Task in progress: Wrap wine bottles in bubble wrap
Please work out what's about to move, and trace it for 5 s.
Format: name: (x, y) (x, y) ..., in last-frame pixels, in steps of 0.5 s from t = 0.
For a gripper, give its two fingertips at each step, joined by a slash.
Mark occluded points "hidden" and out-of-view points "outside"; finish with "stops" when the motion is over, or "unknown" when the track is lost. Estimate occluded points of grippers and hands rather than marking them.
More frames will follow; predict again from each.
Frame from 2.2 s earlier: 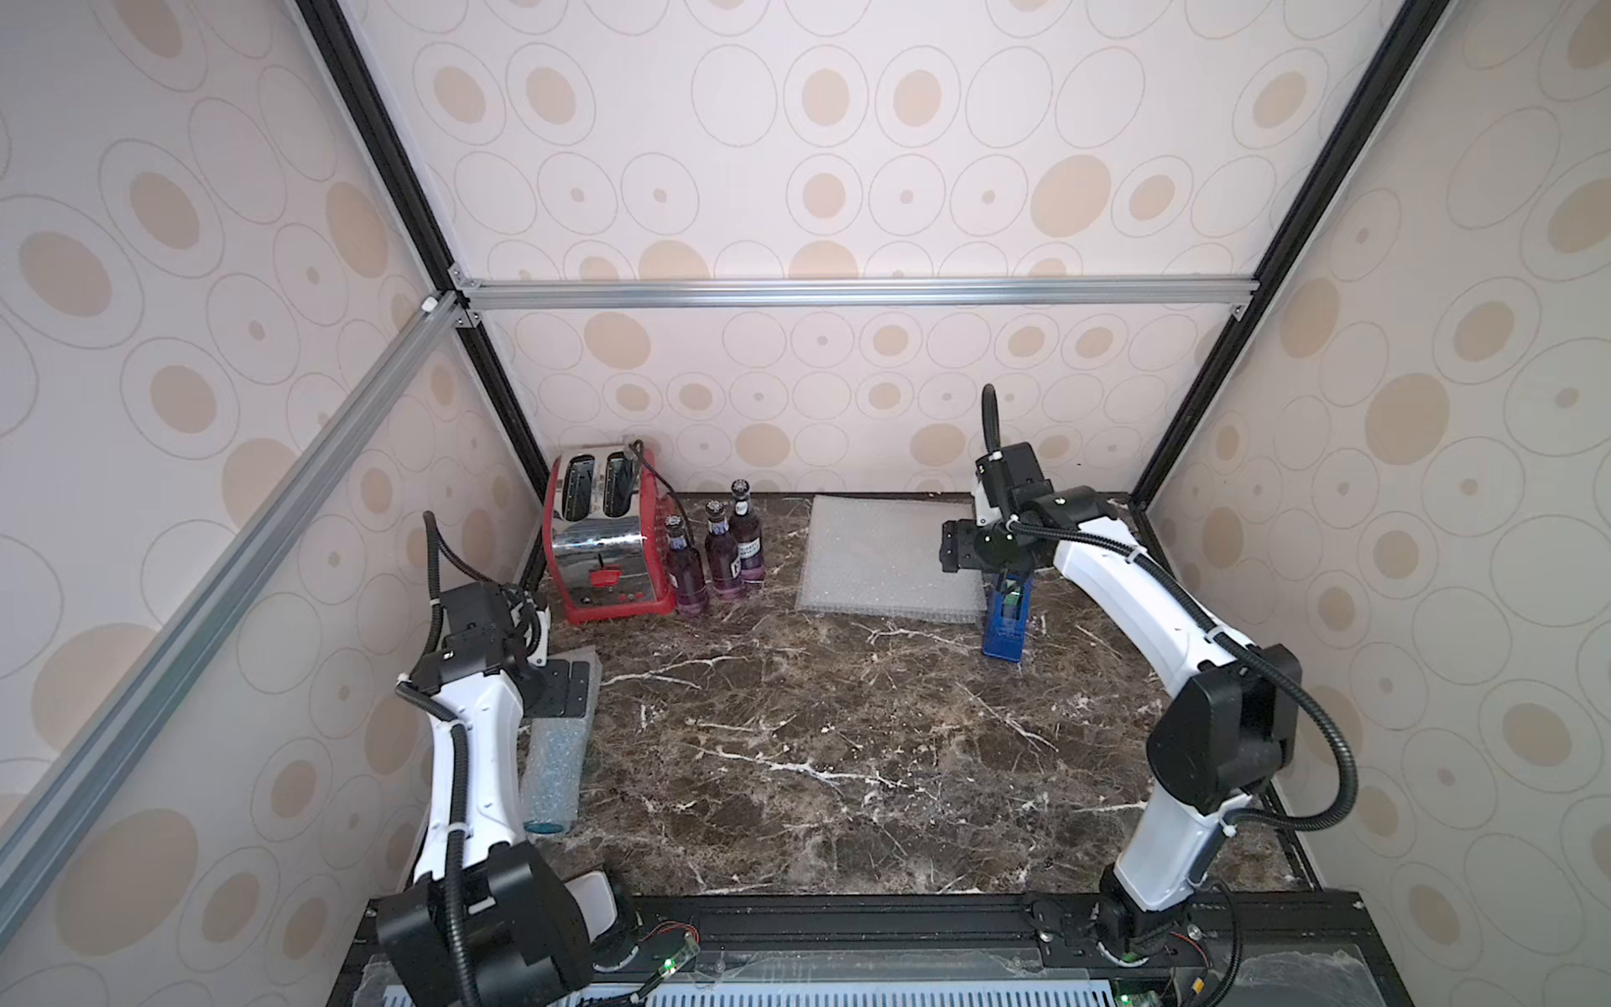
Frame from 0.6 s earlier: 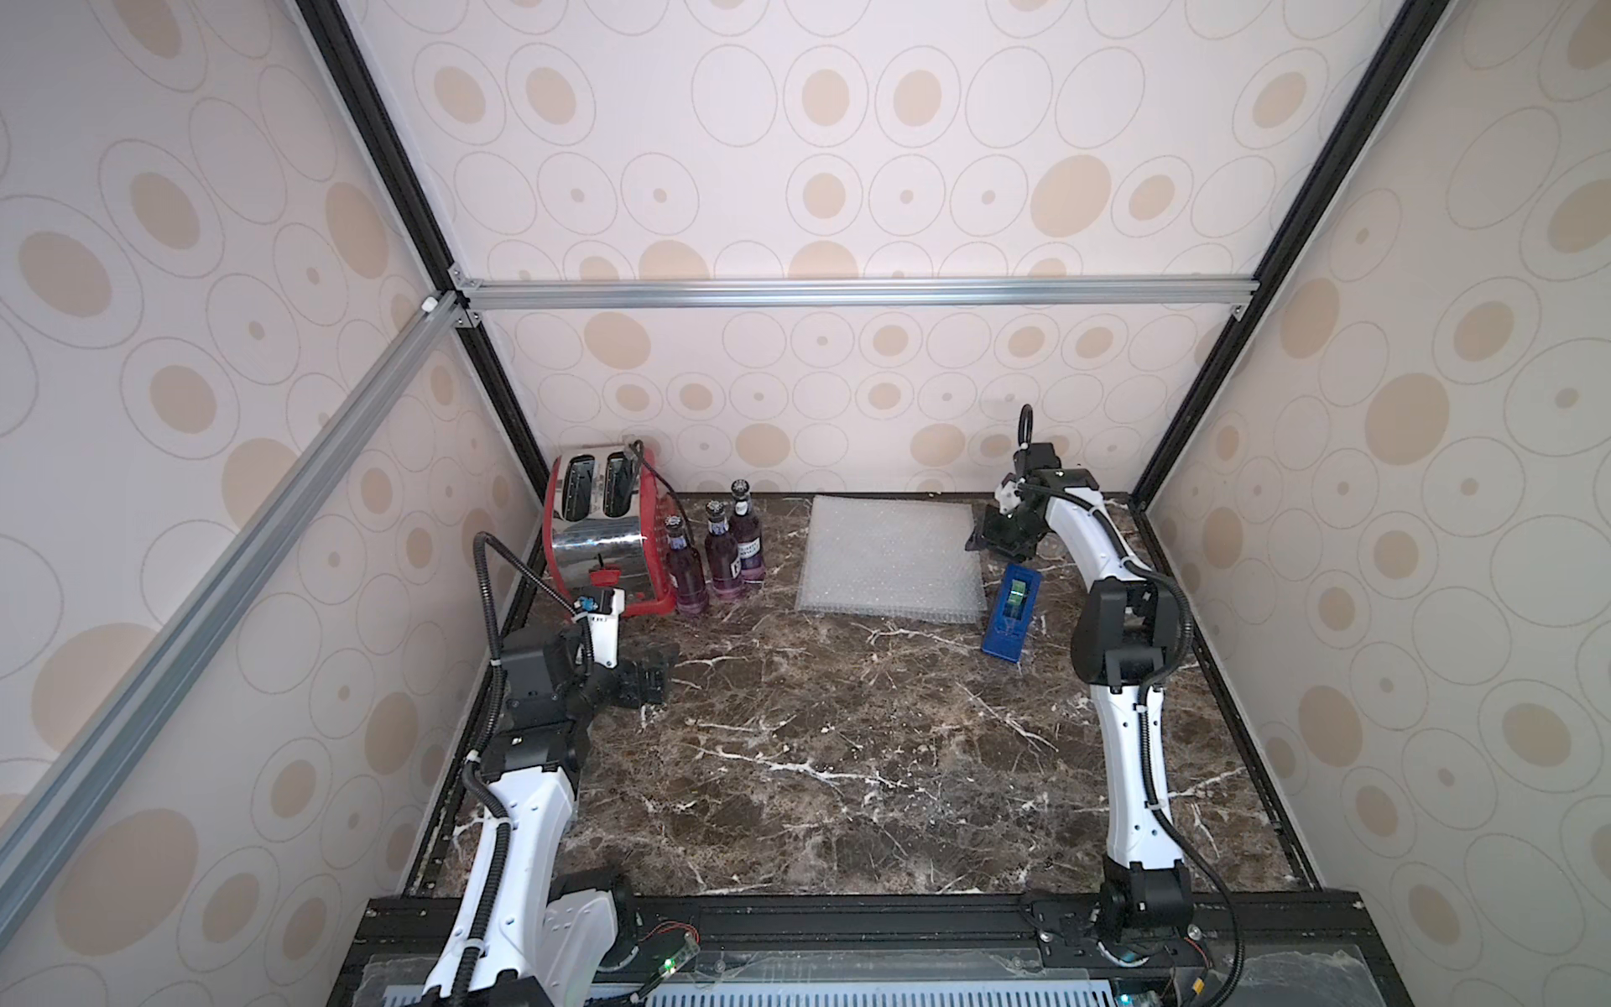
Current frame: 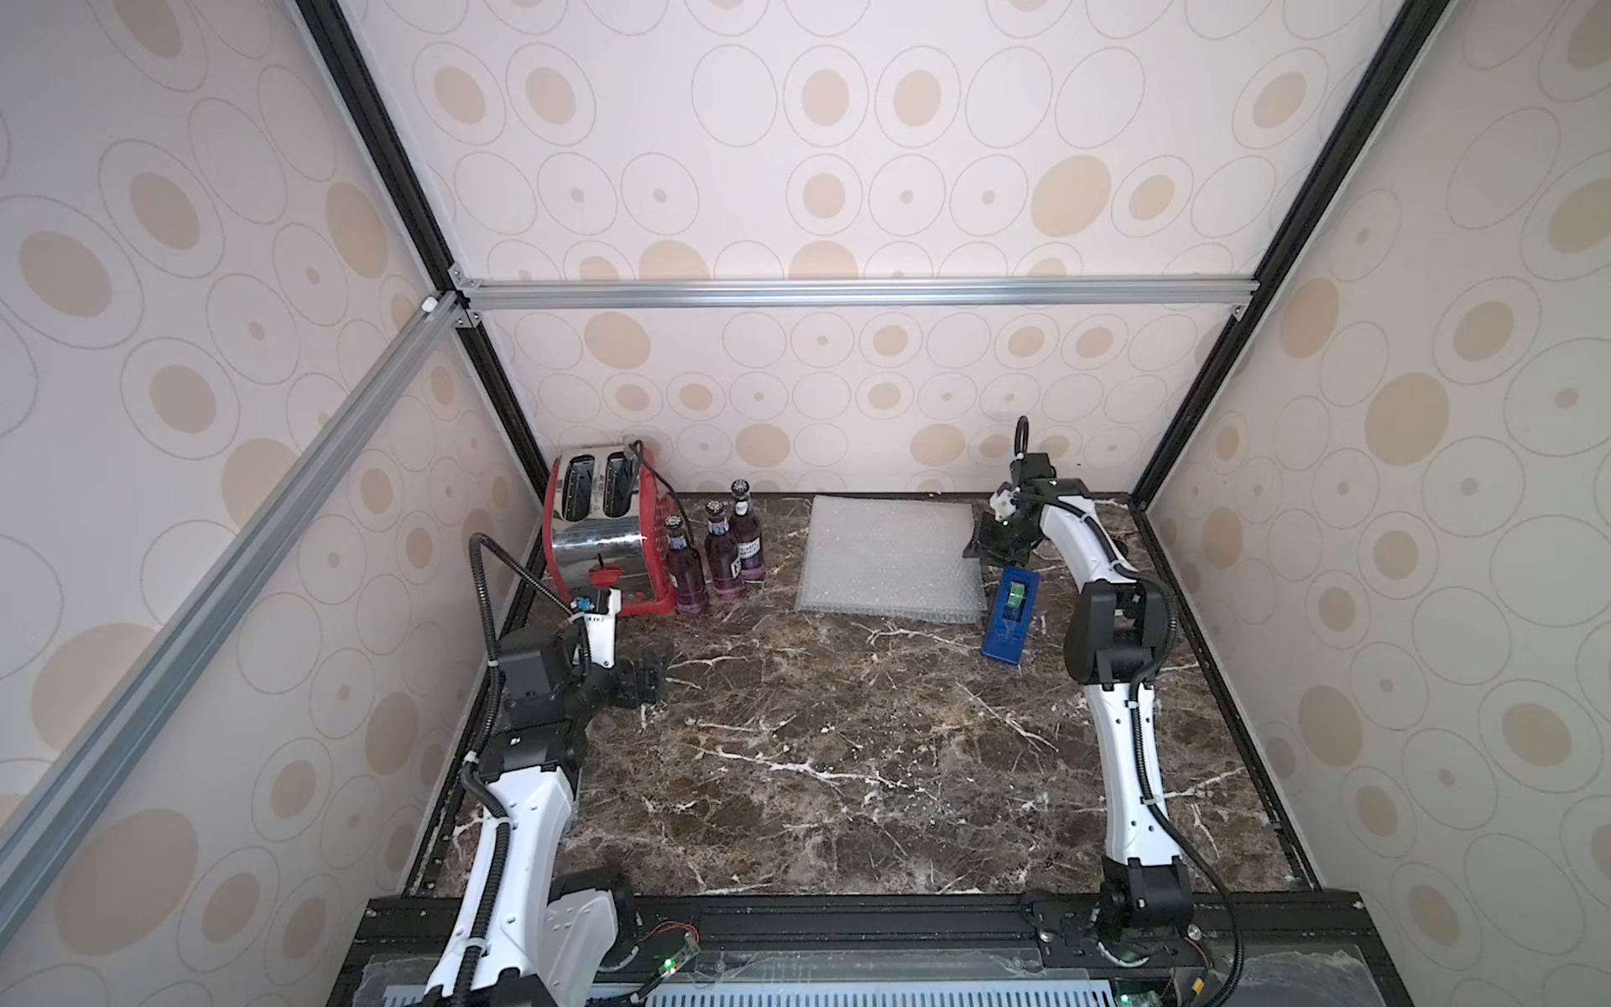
bubble wrap sheet: (891, 554) (886, 554) (866, 586) (851, 630) (865, 704) (873, 710) stops
robot's left gripper: (612, 641)/(669, 647) (614, 642)/(665, 647) (620, 640)/(670, 647) (635, 642)/(683, 652) (633, 642)/(683, 653) (624, 621)/(679, 631) (635, 554)/(681, 561) (648, 539)/(687, 545) (665, 528)/(693, 535) (675, 526)/(690, 531) (671, 542)/(687, 548)
robot's right gripper: (962, 554)/(976, 561) (967, 557)/(968, 558) (962, 530)/(963, 530) (935, 642)/(936, 642) (956, 704)/(957, 704) (959, 695)/(973, 697) (967, 667)/(998, 670) (979, 668)/(1035, 672) (985, 678)/(1044, 681) (985, 678)/(1042, 680) (925, 666)/(974, 655)

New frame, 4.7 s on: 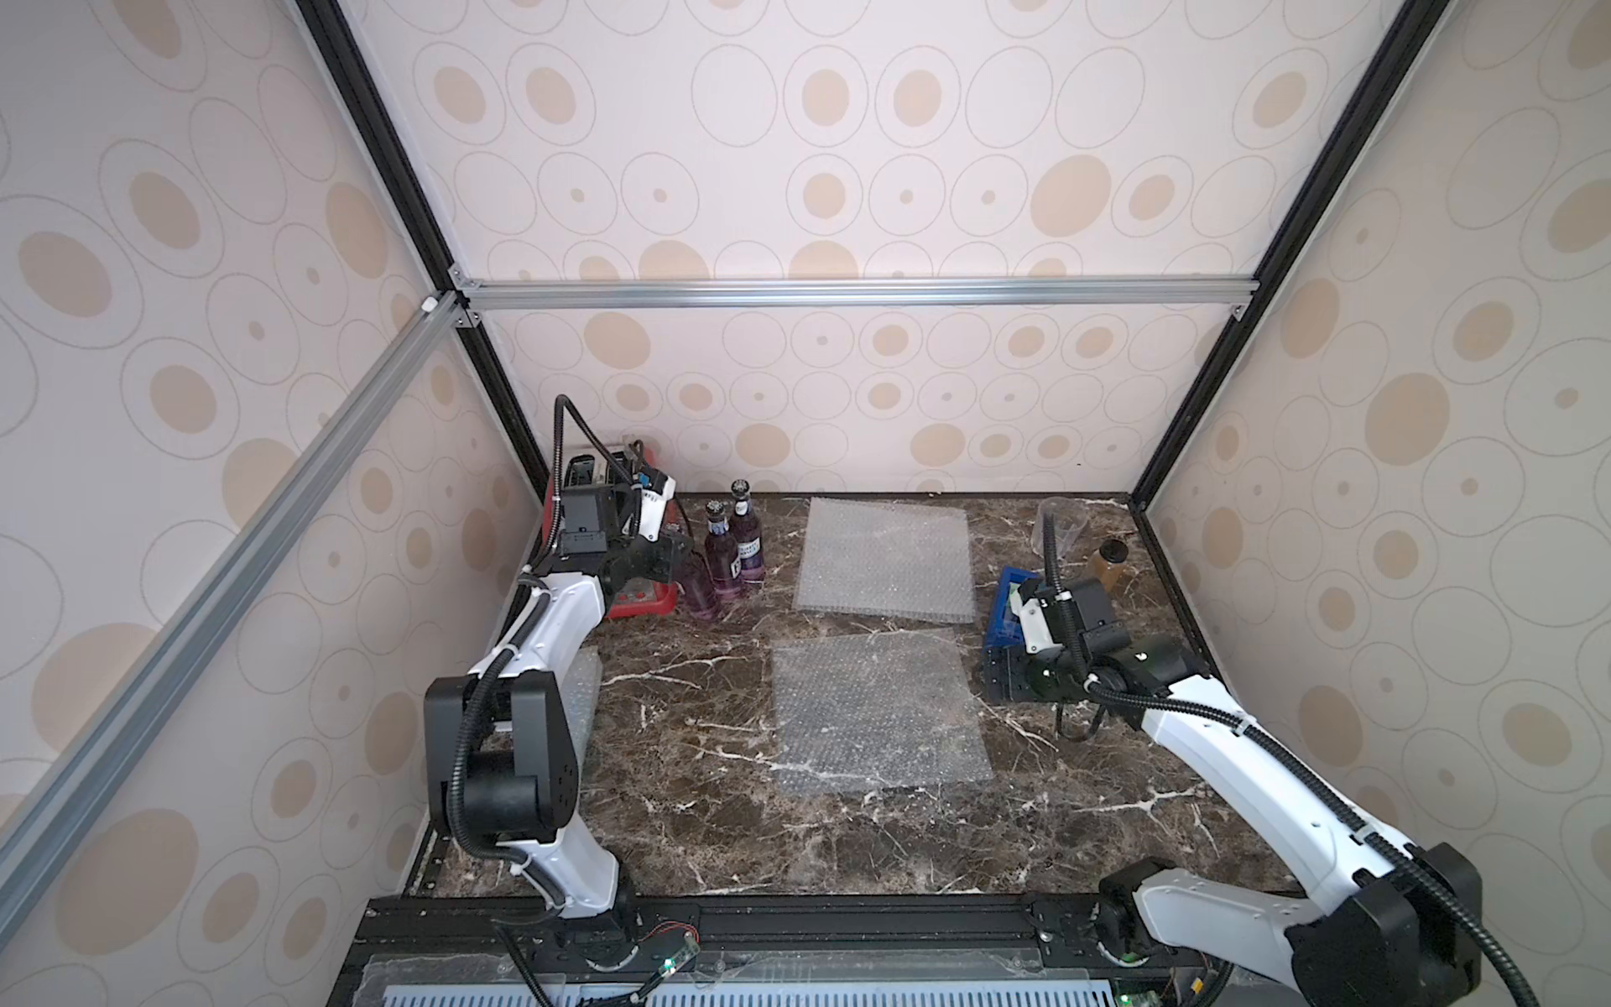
purple wine bottle: (695, 574) (704, 606) (723, 618) (736, 623) (748, 634) (835, 669) (882, 693) (887, 703) (886, 705) stops
robot's left gripper: (675, 536)/(691, 540) (676, 547)/(693, 554) (704, 569)/(717, 576) (713, 571)/(726, 578) (712, 560)/(732, 569) (694, 562)/(737, 570) (753, 668)/(796, 675) (760, 689)/(805, 692) (791, 707)/(812, 707) (793, 703)/(810, 703) (780, 696)/(799, 699)
robot's right gripper: (975, 675)/(1029, 675) (862, 674)/(907, 651) (743, 667)/(779, 625) (719, 656)/(740, 624) (714, 654)/(729, 630) (821, 702)/(849, 691) (866, 710)/(899, 706) (865, 723)/(898, 721) (865, 726)/(898, 724) (857, 722)/(896, 720) (856, 716)/(888, 718)

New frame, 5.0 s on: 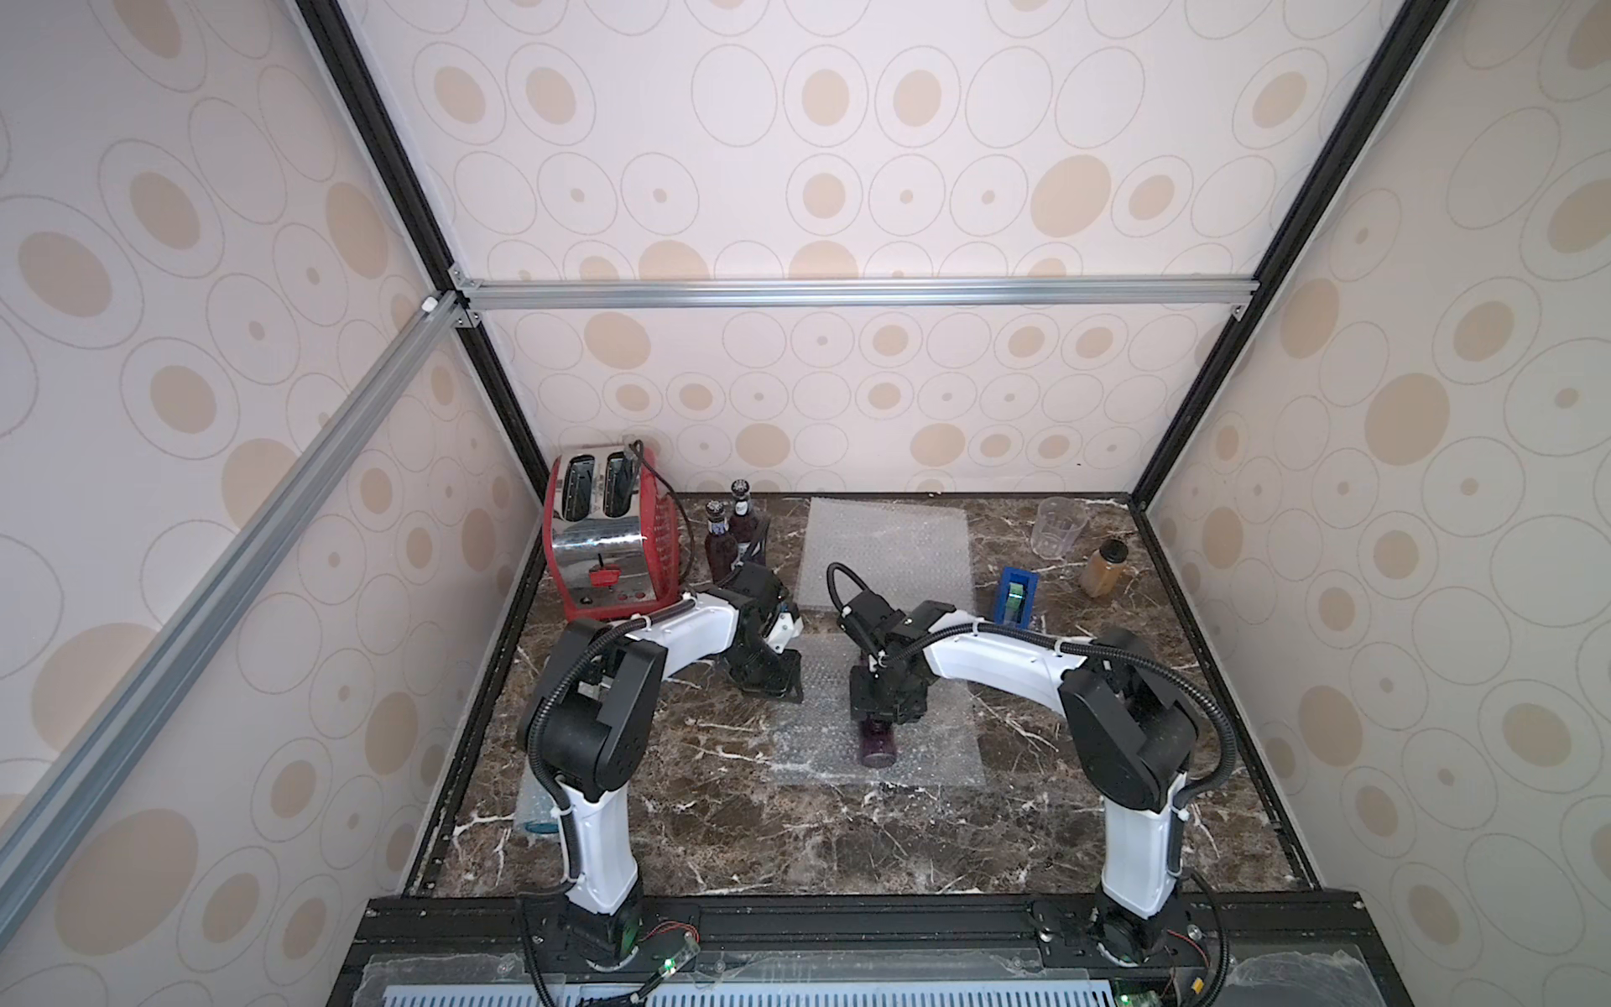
bubble wrap sheet: (873, 707) (873, 707) (873, 707) (873, 707) (872, 707) (865, 706) (855, 703) (845, 702) stops
robot's left gripper: (780, 696)/(799, 699) (795, 678)/(826, 678) (815, 664)/(851, 658) (850, 689)/(877, 686) (853, 695)/(875, 692) (854, 695)/(875, 693) (855, 695)/(874, 693) (852, 695)/(874, 692) (837, 670)/(867, 666) (843, 683)/(861, 679) (847, 682)/(849, 682)
robot's right gripper: (856, 716)/(888, 718) (853, 715)/(892, 717) (892, 684)/(935, 690) (961, 710)/(992, 724) (942, 706)/(965, 719) (926, 703)/(941, 715) (899, 699)/(914, 711) (883, 699)/(891, 704) (859, 704)/(867, 708) stops

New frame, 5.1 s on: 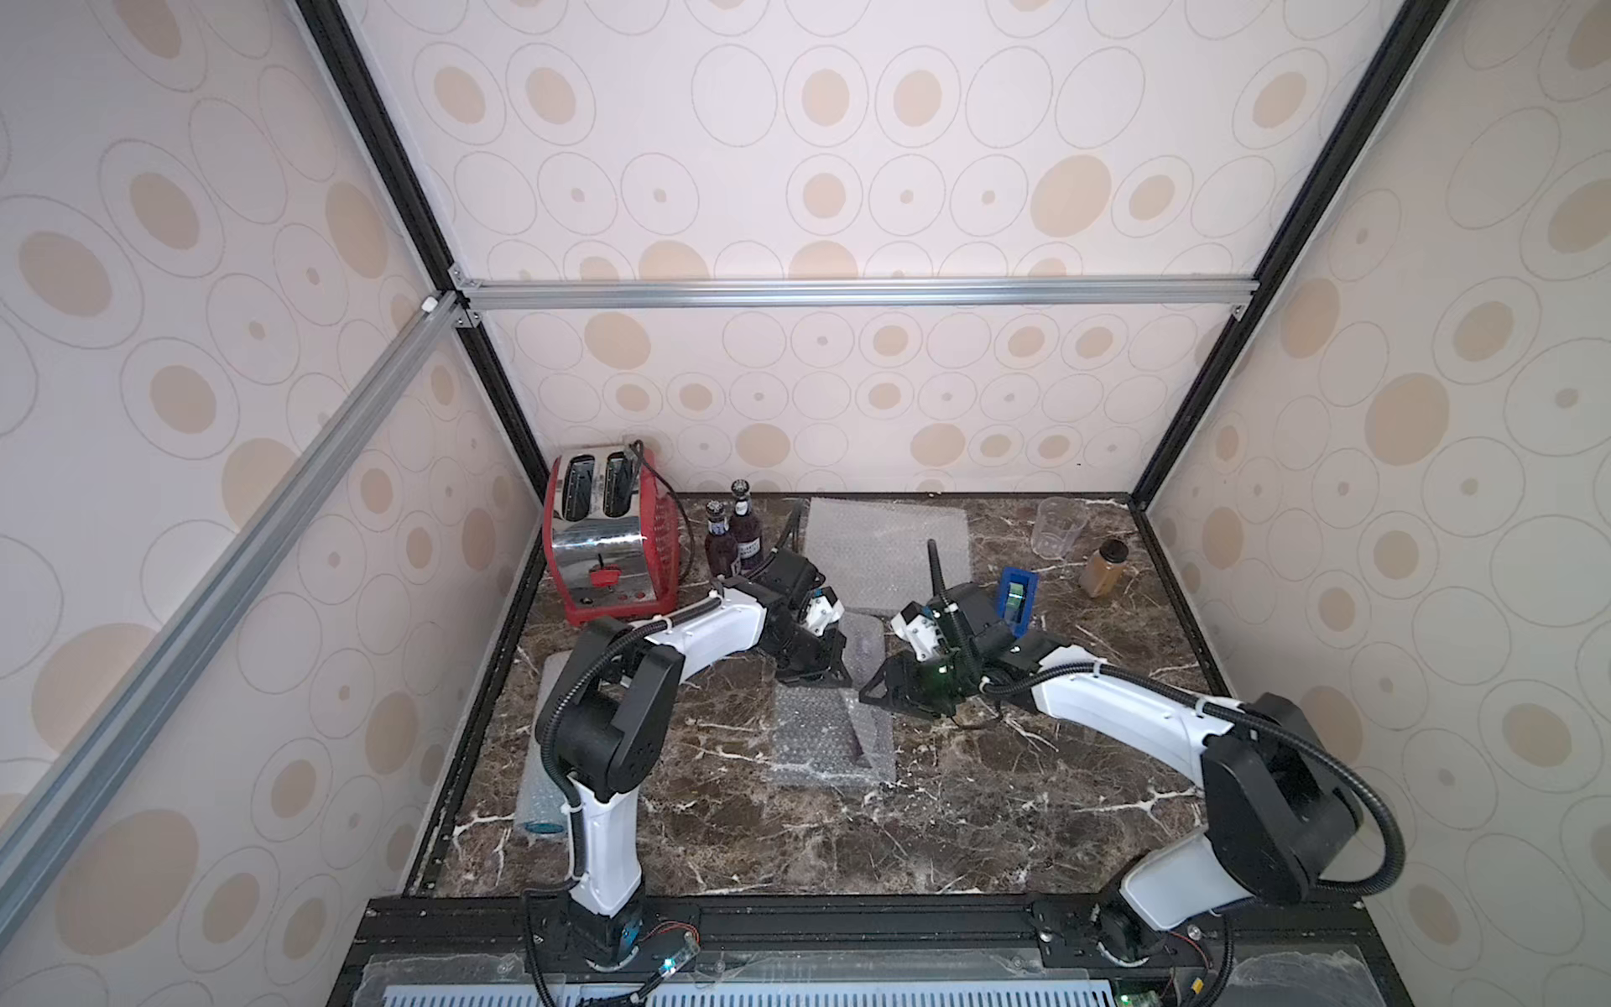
robot's left gripper: (846, 682)/(848, 682) (843, 688)/(845, 687) (836, 692)/(838, 691) (807, 686)/(836, 683) (817, 694)/(824, 693) (840, 706)/(846, 705) (851, 706)/(854, 705) (852, 710)/(854, 710) (851, 713)/(853, 712) (841, 714)/(843, 714) (832, 710)/(834, 710)
robot's right gripper: (861, 698)/(881, 705) (876, 714)/(910, 722) (850, 722)/(886, 729) (847, 723)/(878, 730) (846, 723)/(877, 730) (848, 723)/(881, 732) (861, 721)/(897, 730) (861, 721)/(895, 730) (860, 721)/(887, 729) (841, 722)/(876, 728) (840, 724)/(876, 729)

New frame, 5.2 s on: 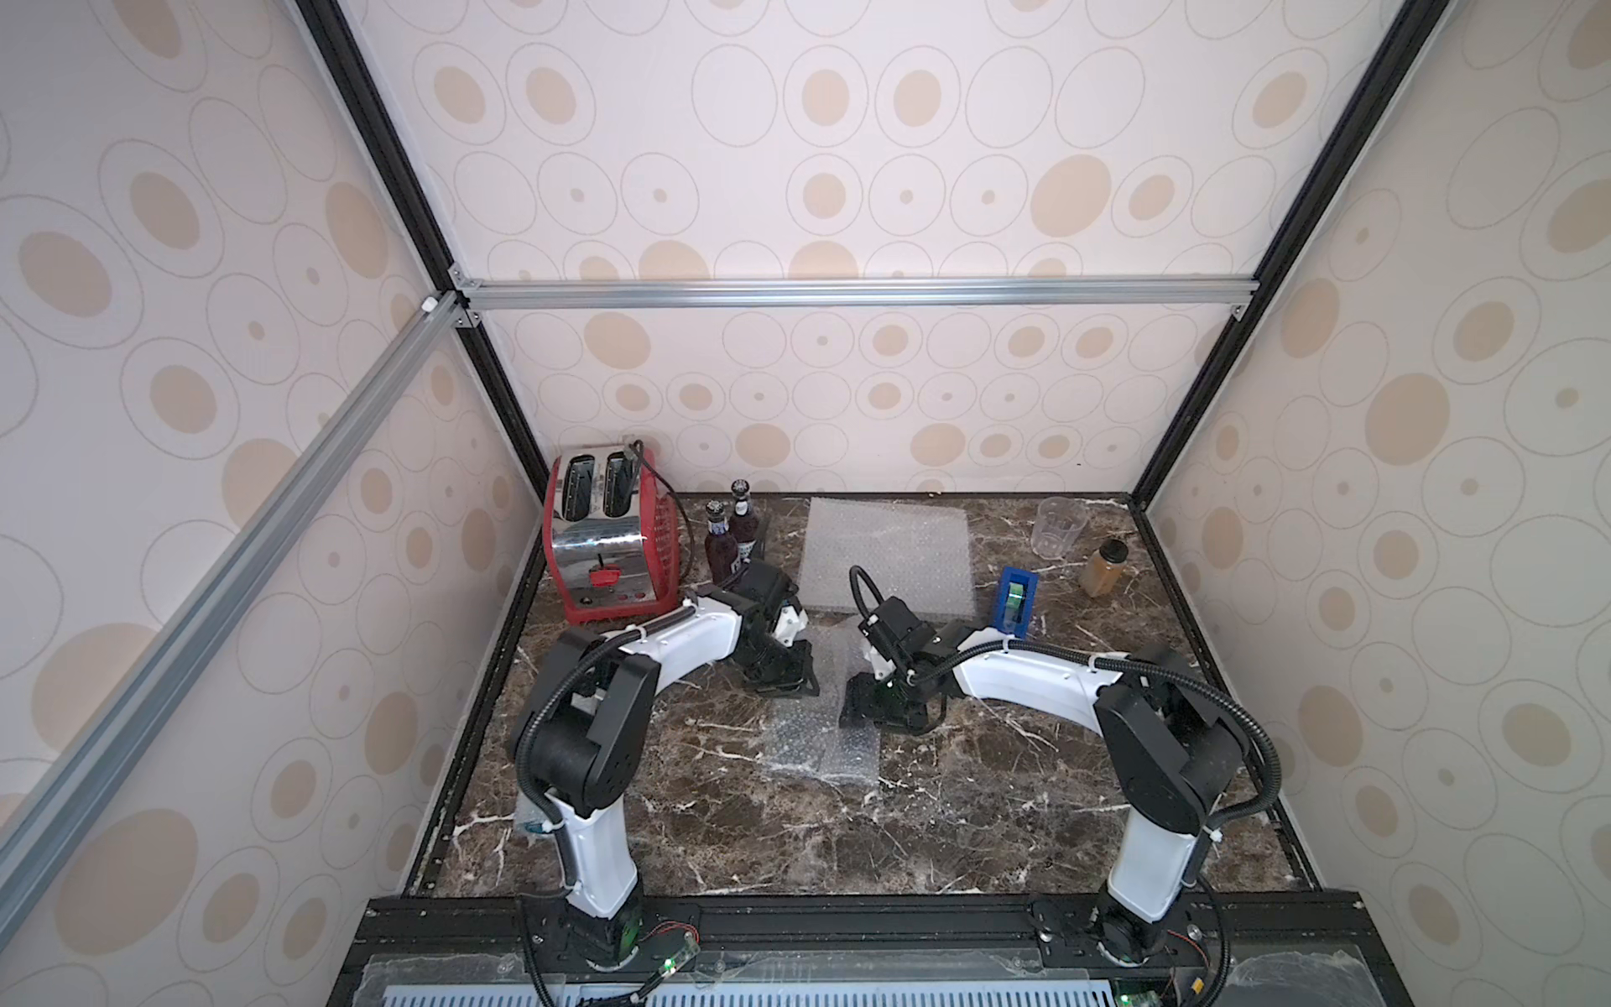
bubble wrap sheet: (823, 702) (823, 702) (823, 702) (832, 703) (843, 704) (854, 705) stops
robot's left gripper: (801, 692)/(817, 690) (769, 693)/(793, 687) (790, 692)/(792, 692) (830, 685)/(832, 685) (860, 689)/(861, 688) (871, 690)/(873, 689) (876, 690)/(877, 689) stops
robot's right gripper: (843, 724)/(878, 728) (842, 724)/(878, 728) (842, 724)/(877, 728) (840, 723)/(875, 727) (840, 724)/(875, 727) (846, 721)/(885, 720) (870, 719)/(892, 721) (854, 719)/(892, 722) (871, 719)/(905, 722) (868, 707)/(906, 713) (846, 704)/(885, 714)

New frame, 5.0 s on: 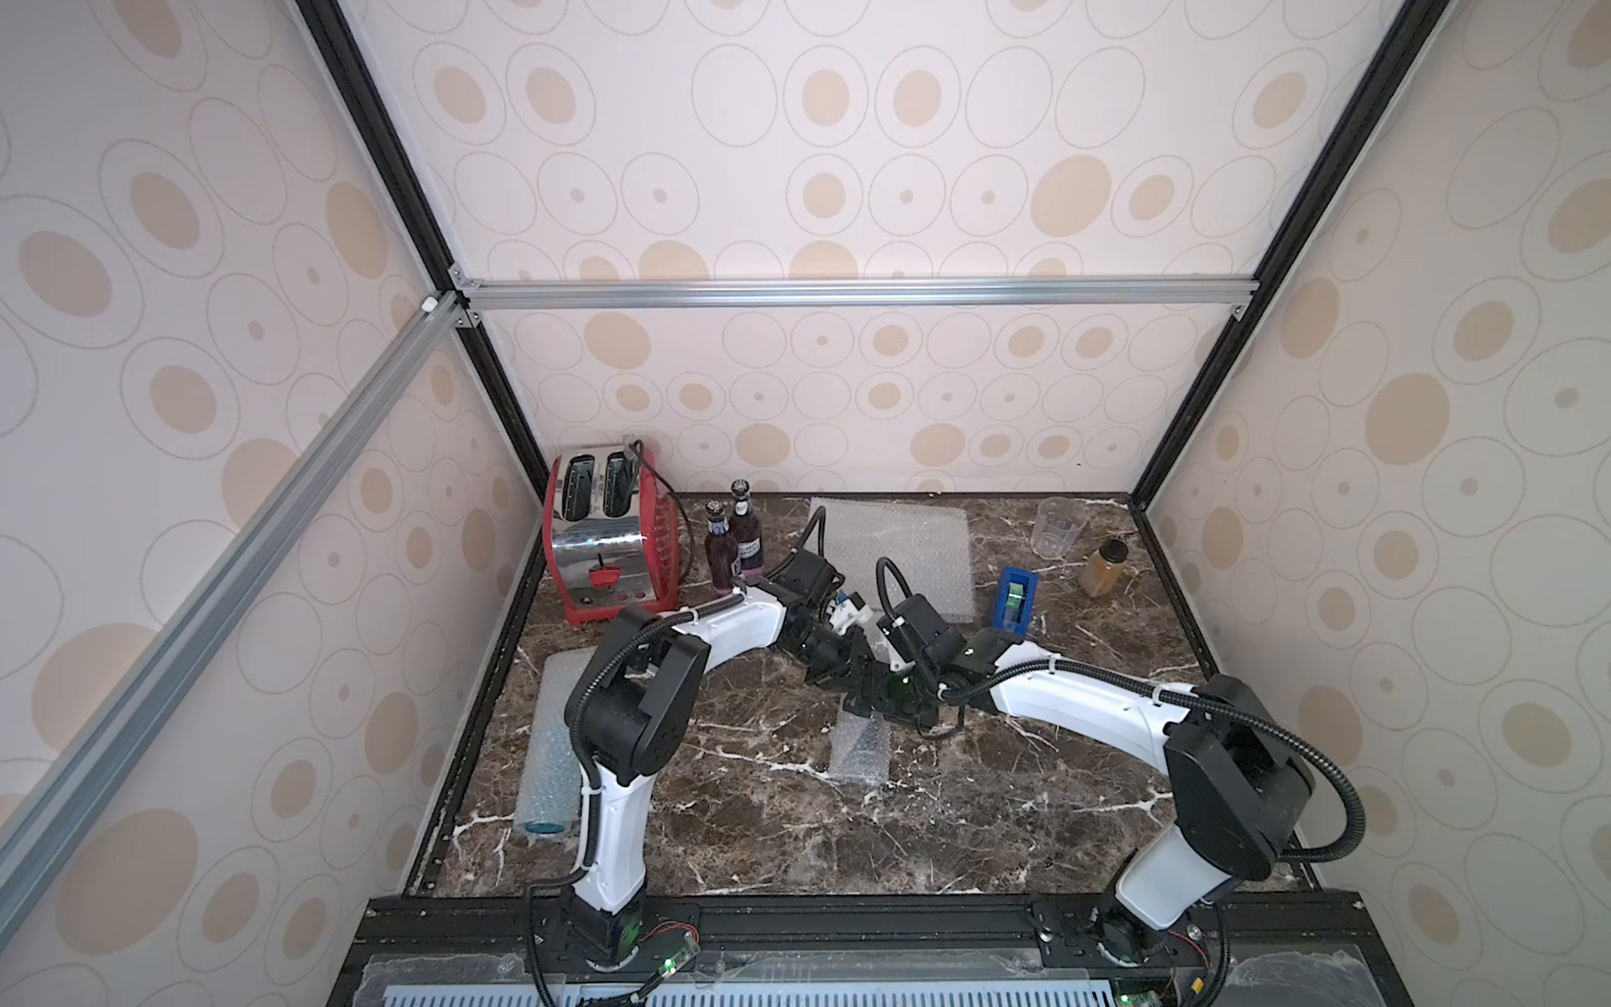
robot's left gripper: (878, 691)/(887, 688) (879, 691)/(888, 688) (879, 692)/(888, 688) (877, 691)/(890, 687) (871, 689)/(895, 683) (814, 691)/(855, 689) (829, 702)/(866, 701) stops
robot's right gripper: (846, 704)/(885, 714) (864, 712)/(892, 718) (876, 718)/(887, 721) (876, 716)/(877, 716) (879, 720)/(880, 720) (868, 719)/(869, 719) (863, 718)/(865, 718) (871, 715)/(895, 723) (858, 726)/(888, 743) (852, 736)/(859, 741) (867, 743)/(869, 744)

